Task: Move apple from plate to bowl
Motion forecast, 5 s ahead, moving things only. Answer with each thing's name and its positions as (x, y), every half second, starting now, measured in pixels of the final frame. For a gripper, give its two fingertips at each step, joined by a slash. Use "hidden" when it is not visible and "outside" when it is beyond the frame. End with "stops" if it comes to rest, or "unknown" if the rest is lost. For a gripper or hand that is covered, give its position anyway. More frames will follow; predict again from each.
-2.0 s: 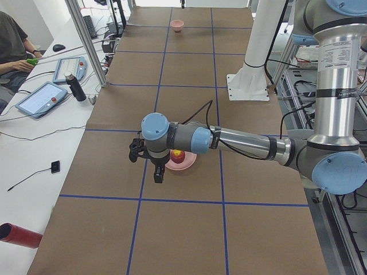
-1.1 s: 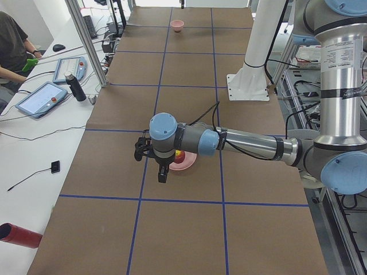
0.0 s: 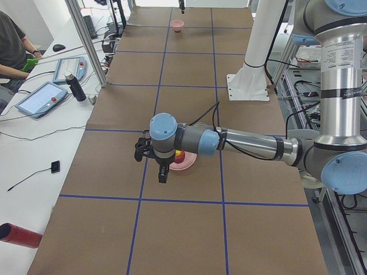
small pink bowl: (177, 26) (177, 26) (177, 26) (177, 26) (177, 26) (176, 25) (174, 24) (172, 36) (170, 53) (171, 64) (172, 72)
robot's right gripper: (183, 14)/(181, 9) (179, 18)/(178, 13) (177, 21)/(177, 16) (178, 24)/(177, 19) (179, 25)/(179, 21) (180, 25)/(180, 23) (175, 23)/(175, 22) (171, 30)/(171, 30) (170, 52)/(170, 51) (171, 64)/(171, 63) (173, 70)/(173, 70)

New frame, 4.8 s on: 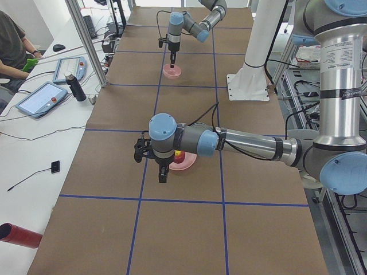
red-yellow apple: (178, 156) (178, 156) (178, 156) (178, 156) (178, 156) (178, 156) (178, 156) (178, 156) (178, 156) (178, 135) (178, 108)
small pink bowl: (172, 71) (173, 75) (174, 78) stops
robot's left gripper: (164, 179)/(167, 160) (164, 179)/(167, 159) (164, 178)/(167, 159) (163, 169)/(165, 151) (169, 159)/(169, 144) (174, 156)/(174, 142) (176, 158)/(177, 144) (176, 163)/(177, 149) (177, 163)/(179, 150) (180, 152)/(181, 141) (177, 116)/(177, 106)
robot's right gripper: (173, 69)/(173, 68) (173, 73)/(174, 73) (176, 75)/(176, 75) (177, 75)/(177, 75) (178, 72)/(179, 67) (177, 56)/(179, 51) (178, 45)/(179, 40) (179, 39)/(179, 33) (178, 31)/(178, 26) (177, 24)/(177, 19) (180, 12)/(178, 7)

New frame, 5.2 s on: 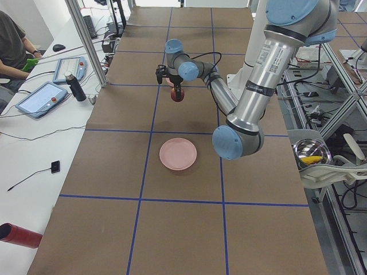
red-yellow apple: (178, 95) (176, 84) (174, 74) (174, 76) stops
robot's left gripper: (178, 101)/(177, 91) (177, 80)/(176, 73) (175, 78)/(174, 72) (175, 82)/(174, 75) (176, 80)/(174, 72) (180, 84)/(180, 74) (171, 118)/(175, 106) (163, 169)/(171, 151) (162, 173)/(170, 155) (160, 177)/(168, 160) (164, 184)/(171, 166)

